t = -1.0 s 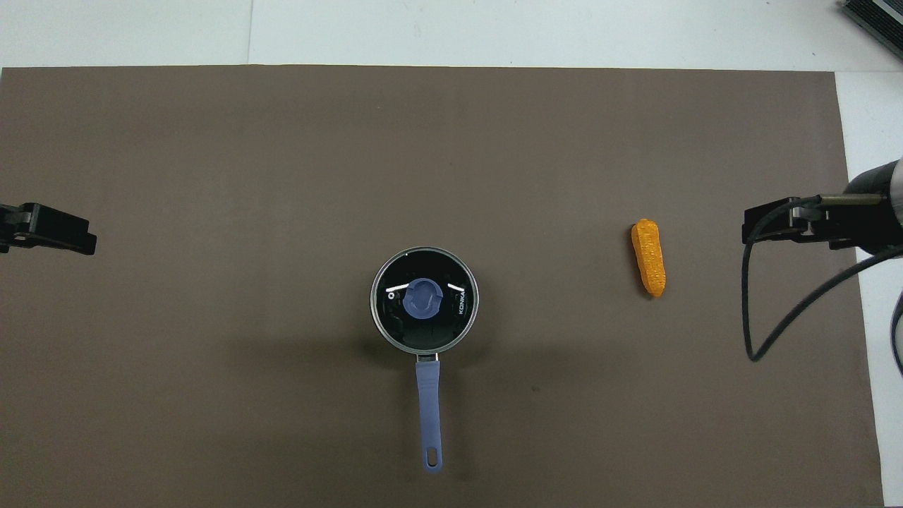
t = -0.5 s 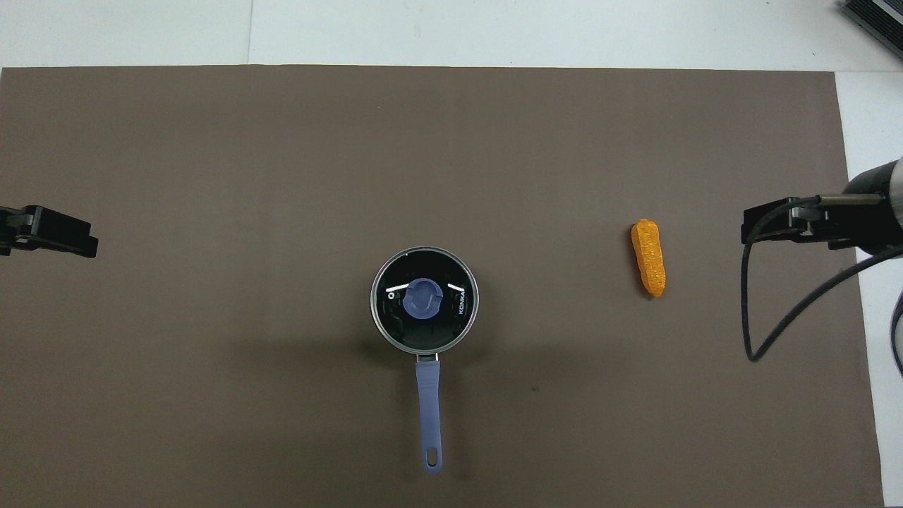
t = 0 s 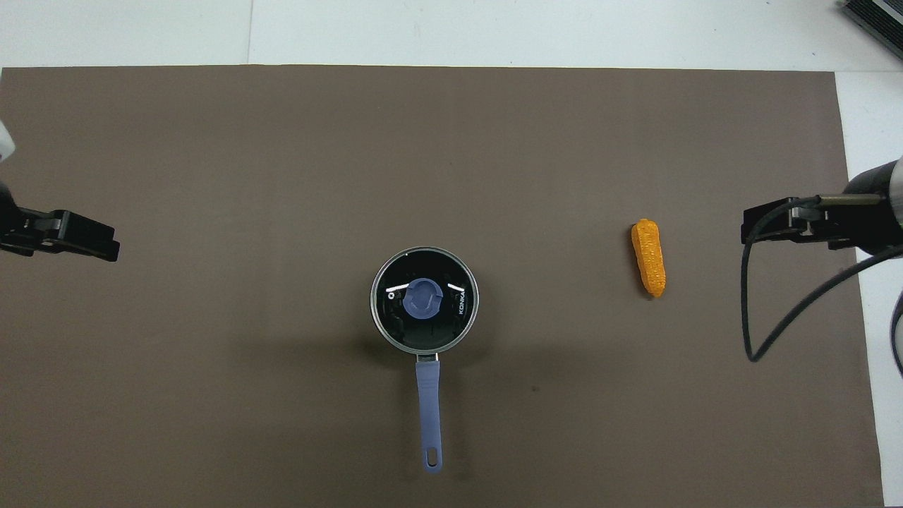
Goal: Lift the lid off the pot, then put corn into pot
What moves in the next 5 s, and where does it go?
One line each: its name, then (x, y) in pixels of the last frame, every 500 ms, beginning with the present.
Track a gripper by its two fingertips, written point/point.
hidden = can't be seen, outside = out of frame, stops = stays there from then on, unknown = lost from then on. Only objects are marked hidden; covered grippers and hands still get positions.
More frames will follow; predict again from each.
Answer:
glass lid with blue knob: (425, 299) (425, 299) (425, 299) (425, 299) (425, 299) (425, 299) (425, 299) (423, 298) (404, 278) (337, 241) (254, 217)
orange corn cob: (649, 258) (649, 258) (649, 258) (649, 258) (649, 258) (649, 258) (649, 258) (649, 258) (649, 258) (649, 256) (616, 254)
robot's left gripper: (102, 250)/(22, 247) (178, 249)/(105, 240) (277, 240)/(212, 231) (367, 245)/(308, 240) (442, 276)/(384, 276) (444, 288)/(389, 288) (441, 288)/(401, 290) (435, 288)/(407, 290) (415, 260)/(389, 261) (348, 228)/(322, 226) (241, 203)/(215, 196)
robot's right gripper: (832, 236)/(749, 231) (832, 236)/(749, 231) (832, 236)/(749, 231) (832, 236)/(749, 231) (830, 225)/(747, 221) (780, 209)/(708, 205) (706, 208)/(650, 206) (680, 225)/(629, 226) (668, 236)/(622, 240) (653, 237)/(633, 239) (630, 225)/(607, 227)

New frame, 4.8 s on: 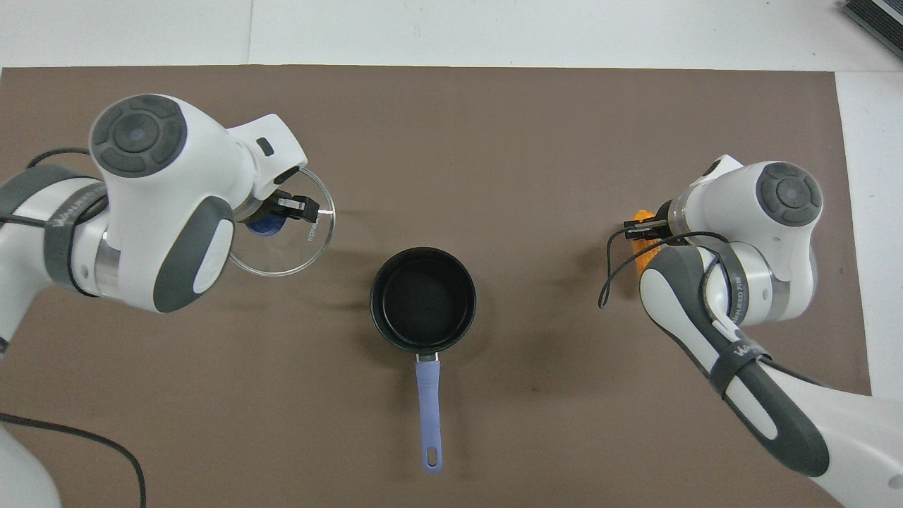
glass lid with blue knob: (279, 220) (200, 211) (176, 217) (171, 234) (172, 250) (174, 257) stops
orange corn cob: (649, 250) (547, 263) (484, 284) (445, 297) (429, 298) stops
robot's left gripper: (271, 207)/(245, 202) (200, 201)/(176, 193) (185, 216)/(162, 208) (177, 242)/(155, 235) (181, 249)/(160, 243) (183, 251)/(162, 245) (194, 255)/(152, 242) (196, 244)/(147, 237) (199, 219)/(147, 222) (175, 208)/(117, 211) (112, 209)/(41, 212)
robot's right gripper: (651, 226)/(630, 228) (554, 238)/(530, 239) (474, 268)/(448, 270) (435, 281)/(412, 284) (433, 278)/(411, 279) (436, 280)/(414, 282) (451, 277)/(401, 280) (452, 263)/(398, 261) (563, 222)/(501, 208) (716, 206)/(646, 190) (821, 238)/(740, 219)

